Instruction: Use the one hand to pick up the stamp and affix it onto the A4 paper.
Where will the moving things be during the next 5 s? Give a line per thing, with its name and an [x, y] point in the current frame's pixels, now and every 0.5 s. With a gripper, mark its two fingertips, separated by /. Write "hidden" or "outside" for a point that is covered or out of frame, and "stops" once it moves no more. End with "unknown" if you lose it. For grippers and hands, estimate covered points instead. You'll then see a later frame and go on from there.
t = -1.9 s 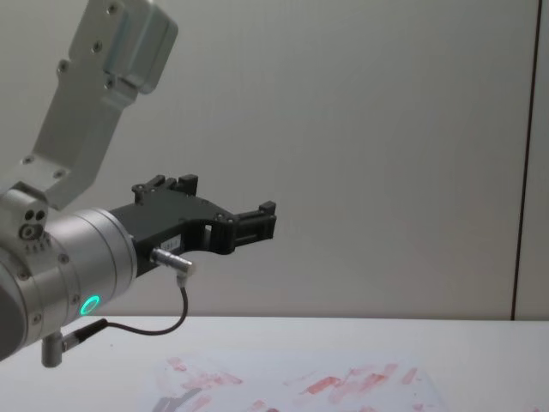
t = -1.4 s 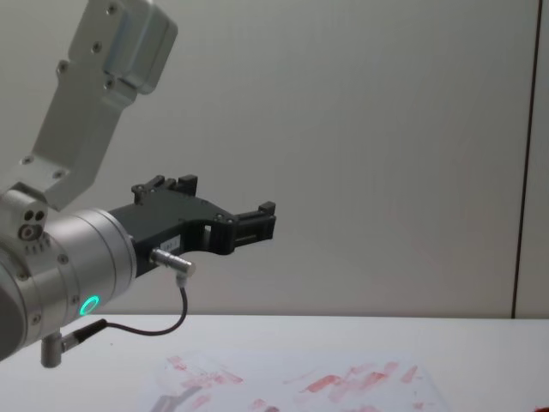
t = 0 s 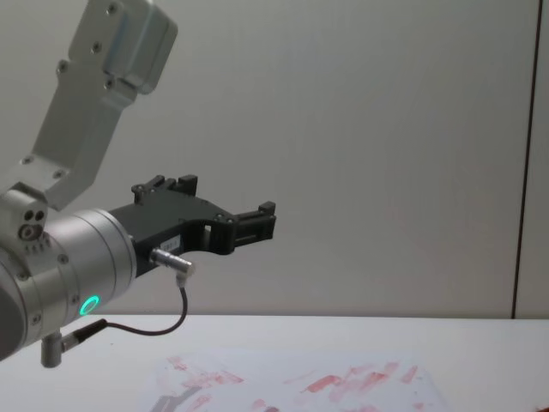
wooden stamp: hidden hidden hidden [510, 311] [460, 317] [402, 355] [376, 396] [373, 407] [390, 384] [427, 328] [464, 272]
right gripper: outside outside [547, 399]/[547, 391] [502, 340]/[523, 333] [429, 317]/[458, 310] [374, 360]/[400, 348] [349, 403]/[375, 392] [347, 410]/[372, 403] [362, 389]/[388, 381] [397, 332]/[425, 325] [432, 275]/[461, 269]

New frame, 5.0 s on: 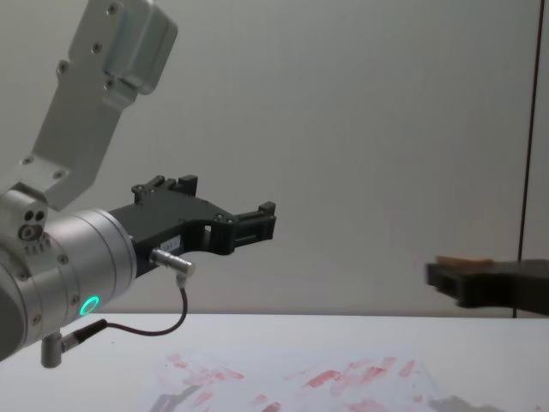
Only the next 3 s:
wooden stamp: [464, 272] [520, 290] hidden hidden hidden hidden hidden
right gripper: [432, 275]/[461, 269] [492, 292]/[523, 286] outside outside outside outside outside

